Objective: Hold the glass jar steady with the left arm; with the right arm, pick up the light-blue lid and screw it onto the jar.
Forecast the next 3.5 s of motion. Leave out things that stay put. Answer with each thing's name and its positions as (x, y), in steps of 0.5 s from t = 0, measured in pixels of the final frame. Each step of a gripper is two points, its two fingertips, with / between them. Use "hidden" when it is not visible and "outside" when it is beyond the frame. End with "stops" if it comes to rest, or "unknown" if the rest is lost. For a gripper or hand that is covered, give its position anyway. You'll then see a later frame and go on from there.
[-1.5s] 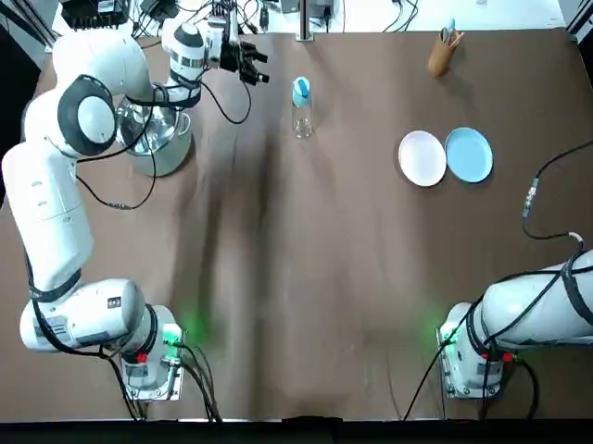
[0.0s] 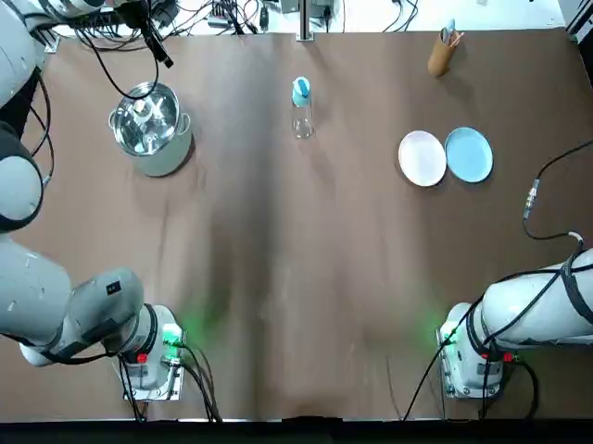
left gripper: (170, 66)/(164, 58) (148, 40)/(142, 33) outside outside outside outside outside outside

